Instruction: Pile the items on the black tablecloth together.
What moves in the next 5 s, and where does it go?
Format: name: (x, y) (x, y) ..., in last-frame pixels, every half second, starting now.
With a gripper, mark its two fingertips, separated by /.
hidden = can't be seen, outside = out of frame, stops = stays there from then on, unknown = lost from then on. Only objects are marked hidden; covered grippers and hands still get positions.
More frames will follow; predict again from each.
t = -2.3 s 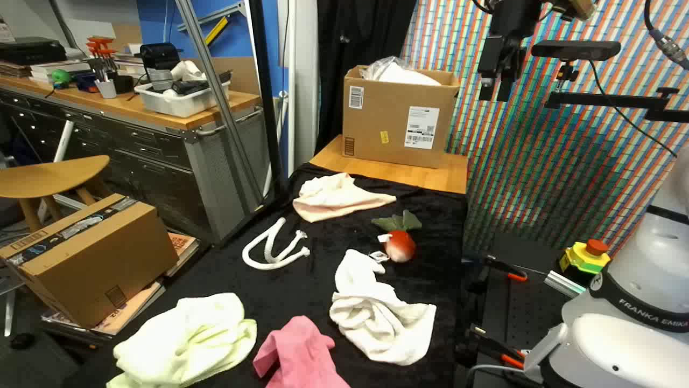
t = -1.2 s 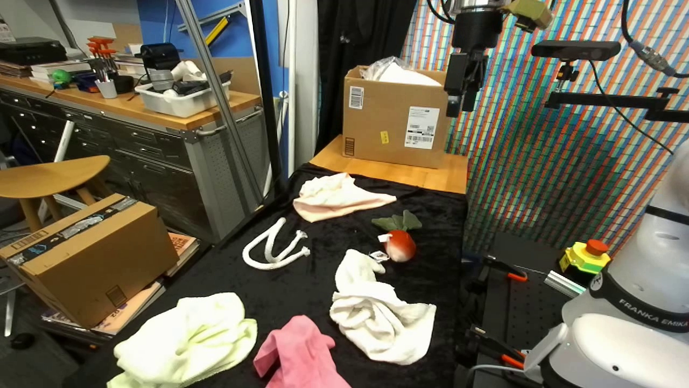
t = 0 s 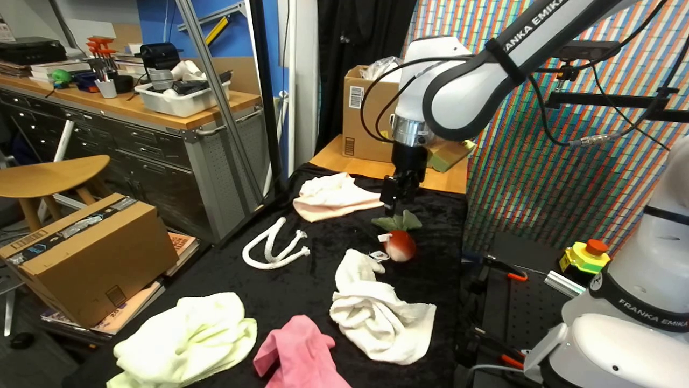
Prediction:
red plush radish with green leaves: (397, 237) (397, 237) (397, 237) (397, 237) (397, 237) (397, 238) (396, 239) (375, 228) (353, 216) (331, 220) (312, 233)
gripper: (408, 200)/(390, 215) (402, 212)/(382, 227) (403, 220)/(383, 234) (402, 225)/(381, 240) (408, 231)/(385, 245) (403, 236)/(387, 245) (398, 240)/(393, 242) (385, 222)/(382, 224) (361, 208)/(358, 210) (331, 212)/(328, 215) (311, 228)/(308, 231)

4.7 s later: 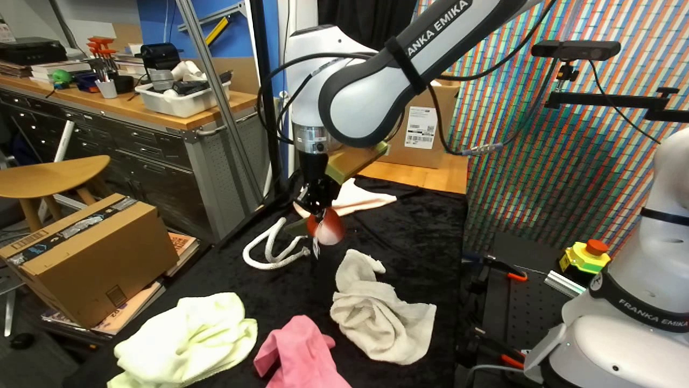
red plush radish with green leaves: (323, 224) (308, 237) (308, 260) stops
gripper: (324, 218)/(321, 221) (307, 231)/(303, 234) (312, 229)/(295, 241) (324, 218)/(295, 240) (347, 200)/(326, 232) (333, 201)/(318, 239) (302, 229)/(290, 271) (268, 278)/(253, 327) (240, 312)/(218, 364) (211, 319)/(181, 371) (188, 332)/(149, 385)

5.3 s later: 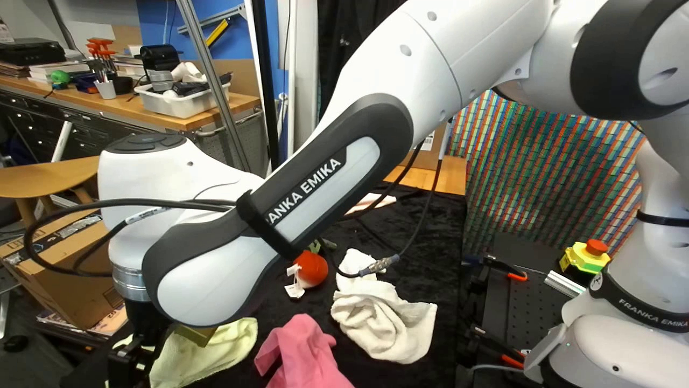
light green towel: (185, 342) (185, 342) (184, 345) (186, 345) (193, 315) (207, 274) (244, 213) (271, 224) (286, 240) (288, 245) (291, 250)
gripper: (185, 334)/(145, 386) (184, 327)/(145, 375) (185, 335)/(163, 361) (183, 333)/(180, 336) (177, 281)/(173, 285) (205, 204)/(202, 207) (242, 154)/(239, 156) (279, 172)/(276, 174) (307, 203)/(304, 206) (317, 216)/(309, 227) (319, 201)/(297, 227)

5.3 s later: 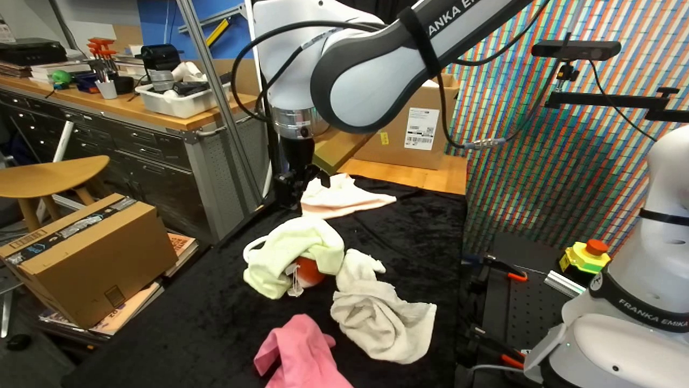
gripper: (324, 186)/(299, 211) (343, 164)/(321, 183) (354, 159)/(344, 175) (349, 175)/(345, 190) (336, 188)/(332, 201) (320, 186)/(316, 201) (315, 182)/(311, 199) (320, 183)/(314, 199) (330, 188)/(324, 201) (331, 192)/(325, 204) (330, 194)/(324, 206)

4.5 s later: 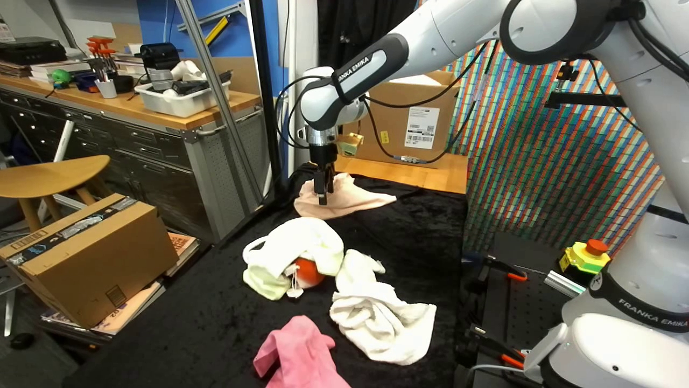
pale peach towel: (337, 197) (337, 197) (337, 197) (336, 195) (333, 190) (331, 184) (320, 193) (311, 208) (308, 235) stops
gripper: (331, 192)/(325, 204) (330, 194)/(324, 207) (326, 195)/(321, 205) (324, 197)/(322, 200) (322, 178)/(321, 180) (328, 165)/(327, 167) (316, 164)/(316, 166) (303, 184)/(301, 187) (305, 189)/(300, 199) (312, 190)/(297, 213) (334, 242)/(317, 278)

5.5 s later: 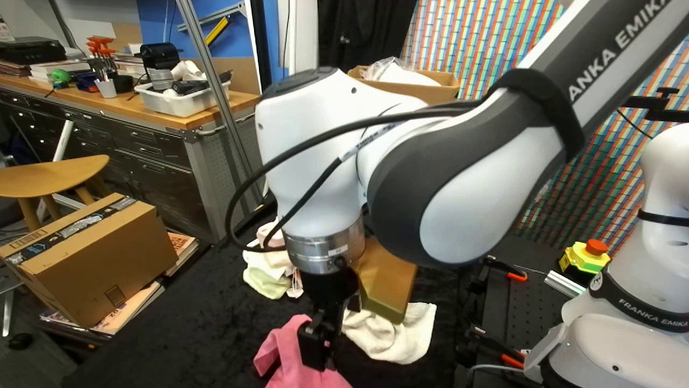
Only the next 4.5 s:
pink cloth: (300, 359) (300, 359) (300, 359) (300, 359) (300, 358) (300, 358) (300, 357) (303, 347) (301, 323) (292, 289)
gripper: (352, 308)/(330, 360) (339, 354)/outside (324, 354)/outside (305, 341)/outside (300, 338)/outside (294, 336)/(277, 377) (289, 345)/(285, 355) (281, 310)/(279, 315) (271, 266)/(268, 270) (281, 210)/(279, 213)

